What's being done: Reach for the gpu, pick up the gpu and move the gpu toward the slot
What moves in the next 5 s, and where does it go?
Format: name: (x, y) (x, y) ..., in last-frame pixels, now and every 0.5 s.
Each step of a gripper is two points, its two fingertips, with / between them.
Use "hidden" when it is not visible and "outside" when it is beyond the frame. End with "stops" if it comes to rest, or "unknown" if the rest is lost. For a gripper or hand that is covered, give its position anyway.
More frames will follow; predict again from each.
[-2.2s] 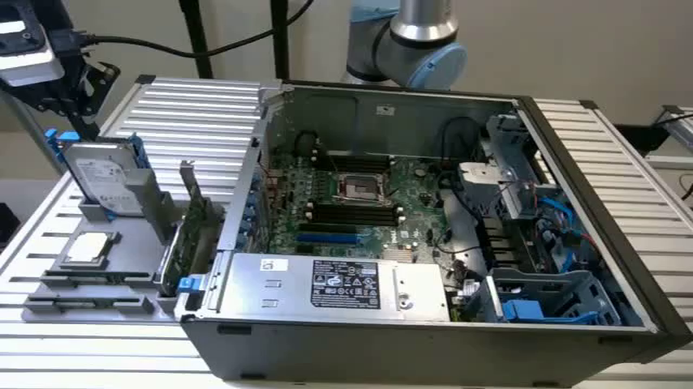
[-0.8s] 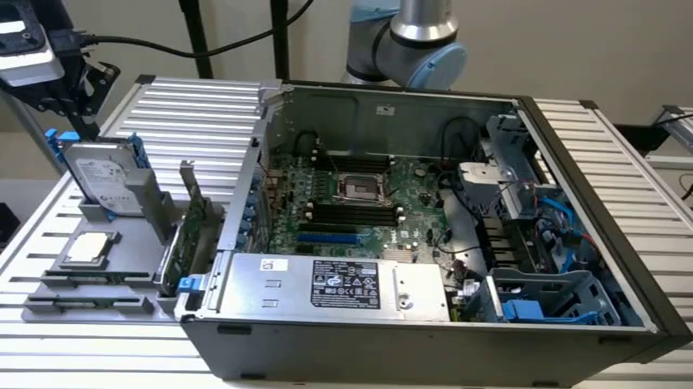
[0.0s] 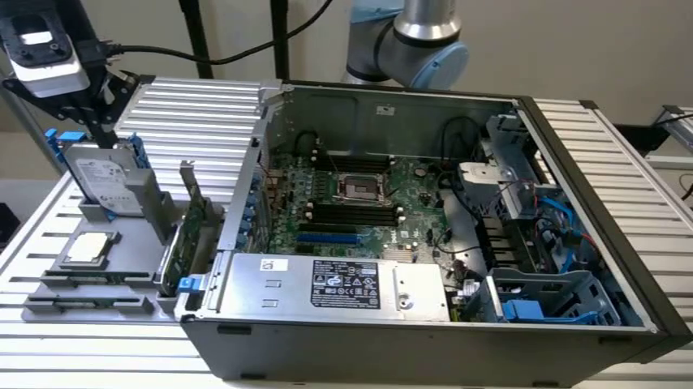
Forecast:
black two-finger gripper: (103, 147)/(113, 146) (113, 156)/(123, 155) (121, 165)/(131, 164) (127, 177)/(137, 176) (134, 187)/(144, 186) (142, 197)/(152, 196) (149, 204)/(159, 203) stops

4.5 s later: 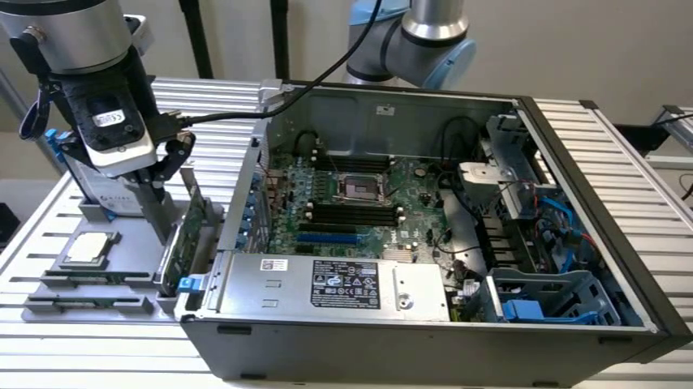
black two-finger gripper: (149, 204)/(160, 203) (148, 205)/(162, 204) (147, 205)/(165, 204) (146, 206)/(167, 205) (144, 206)/(169, 205) (146, 210)/(172, 209) (149, 216)/(175, 215) (153, 222)/(178, 221) (156, 228)/(181, 227) (160, 233)/(184, 232) (162, 238)/(186, 237)

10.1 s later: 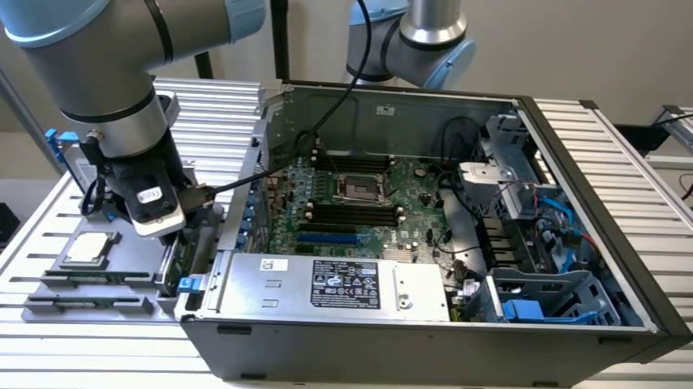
green graphics card: (183, 240) (183, 240) (183, 240) (183, 240) (182, 239) (179, 236) (177, 232) (171, 225) (166, 217) (160, 208) (167, 198)
black two-finger gripper: (172, 246)/(187, 245) (173, 246)/(187, 245) (173, 246)/(186, 245) (173, 246)/(186, 245) (172, 245)/(185, 244) (169, 241)/(182, 239) (166, 234)/(180, 233) (160, 222)/(174, 221) (155, 210)/(169, 209) (149, 198)/(164, 197) (156, 184)/(172, 183)

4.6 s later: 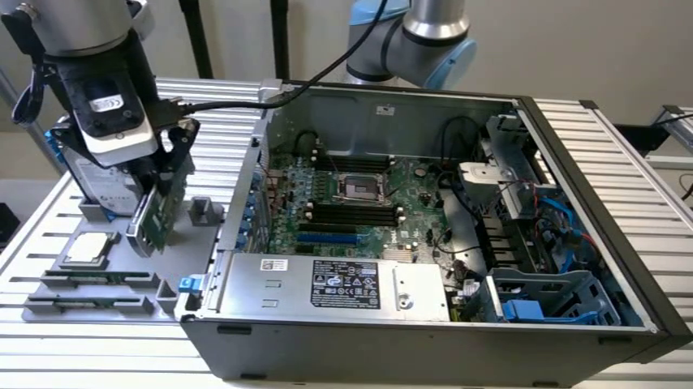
green graphics card: (159, 206) (168, 196) (178, 185) (187, 175) (196, 164) (218, 166) (239, 167) (261, 168) (290, 164) (316, 162) (338, 165)
black two-finger gripper: (148, 196)/(163, 194) (157, 182)/(174, 180) (166, 167)/(184, 166) (175, 153)/(194, 152) (184, 139)/(205, 138) (208, 136)/(229, 136) (231, 133)/(253, 134) (255, 130)/(277, 131) (283, 135)/(304, 136) (308, 140)/(328, 141) (330, 144)/(350, 145)

